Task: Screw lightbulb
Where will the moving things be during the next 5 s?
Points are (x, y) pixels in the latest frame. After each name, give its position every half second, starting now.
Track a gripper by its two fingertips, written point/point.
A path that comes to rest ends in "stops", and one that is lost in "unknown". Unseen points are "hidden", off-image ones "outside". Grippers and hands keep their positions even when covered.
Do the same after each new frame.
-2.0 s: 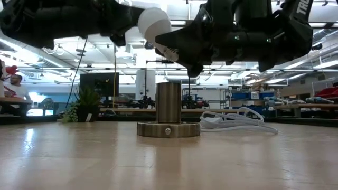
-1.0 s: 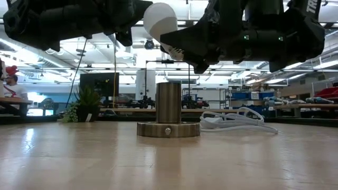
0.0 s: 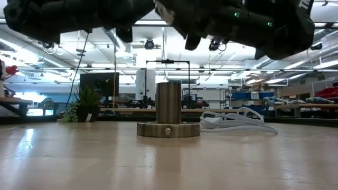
white light bulb: (152, 2) (158, 1) (154, 1) (149, 1) (148, 0) hidden hidden hidden (166, 1) (165, 0) hidden
robot's left gripper: (155, 3)/outside outside outside outside outside outside outside outside outside outside outside
robot's right gripper: outside/(157, 9) outside/(156, 0) outside outside/(147, 7) (143, 8)/(147, 23) (142, 15)/(147, 30) (159, 8)/(161, 25) outside/(200, 15) outside outside/(181, 4) outside/(172, 5)

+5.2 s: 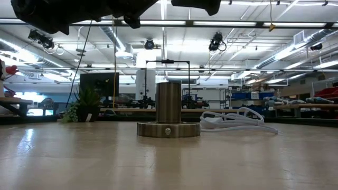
white light bulb: hidden (163, 0) hidden (193, 14) (188, 45) (186, 48) (186, 50) (189, 51) (190, 51) (189, 53) (190, 60)
brass lamp base with socket: (168, 113) (168, 113) (168, 113) (168, 113) (169, 113) (174, 113) (175, 113) (176, 113) (177, 113) (179, 113) (181, 113)
robot's left gripper: outside (164, 2)/outside (160, 46)/(157, 40) (145, 80)/(141, 75) (152, 99)/(150, 95) (162, 103)/(161, 100) (168, 100)/(168, 97) (165, 103)/(165, 100) (160, 101)/(158, 97) (166, 118)/(166, 118) (168, 117)/(168, 117)
robot's right gripper: outside/(172, 4) outside outside (195, 6)/(192, 27) (193, 38)/(189, 55) (189, 40)/(185, 57) (189, 42)/(185, 59) (193, 43)/(188, 60) (195, 42)/(189, 59) (194, 43)/(189, 60) (193, 53)/(187, 65)

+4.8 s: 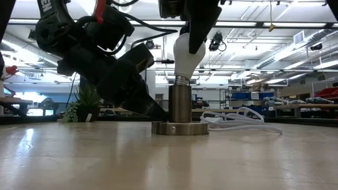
white light bulb: (189, 58) (191, 63) (187, 65) (183, 65) (184, 65) stops
robot's right gripper: (193, 52)/(188, 64) (200, 62)/(192, 73) (192, 60)/(183, 72) (186, 60)/(178, 71) (188, 56)/(178, 66) (188, 55)/(180, 65) (188, 51)/(189, 64) (200, 37)/(178, 48) (196, 45)/(173, 52) (194, 49)/(178, 58) (189, 49)/(188, 59)

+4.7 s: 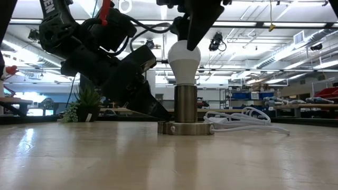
white light bulb: (184, 64) (187, 63) (189, 62) (188, 62) (188, 63) (187, 64) (187, 64) (187, 64) (191, 66) (198, 61) (200, 60)
brass lamp base with socket: (186, 113) (187, 113) (187, 113) (187, 113) (187, 113) (187, 113) (187, 113) (187, 113) (187, 113) (198, 114) (201, 114)
bundled white power cord: (245, 121) (247, 121) (248, 121) (248, 121) (248, 121) (248, 121) (248, 121) (248, 121) (247, 121) (255, 122) (258, 122)
robot's left gripper: (170, 117)/(170, 117) (170, 117)/(170, 117) (170, 117)/(170, 117) (170, 117)/(170, 117) (170, 117)/(170, 117) (170, 117)/(170, 117) (170, 117)/(170, 117) (170, 117)/(170, 117) (170, 117)/(170, 117) (170, 115)/(170, 115) (183, 116)/(183, 116)
robot's right gripper: (190, 49)/(181, 59) (194, 45)/(190, 58) (204, 42)/(178, 48) (206, 51)/(178, 56) (194, 51)/(181, 58) (189, 49)/(190, 61) (201, 39)/(182, 48) (197, 51)/(177, 55) (193, 50)/(191, 59) (193, 14)/(185, 35) (203, 12)/(188, 31)

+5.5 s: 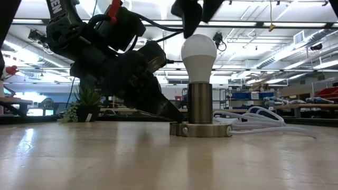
robot's right gripper: (207, 23)/(188, 40) (212, 46)/(196, 58) (206, 42)/(207, 57) (216, 42)/(201, 53) (207, 37)/(190, 50) (210, 43)/(190, 54) (197, 40)/(203, 55) (210, 23)/(189, 40) (214, 42)/(186, 52) (200, 40)/(197, 53) (207, 35)/(194, 50)

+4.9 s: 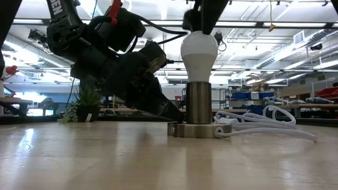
robot's right gripper: (208, 32)/(197, 51) (210, 39)/(187, 49) (210, 44)/(194, 56) (210, 38)/(203, 54) (210, 39)/(185, 50) (210, 43)/(184, 55) (203, 42)/(190, 56) (205, 35)/(203, 57) (206, 34)/(181, 48) (199, 38)/(184, 50) (185, 31)/(188, 47)

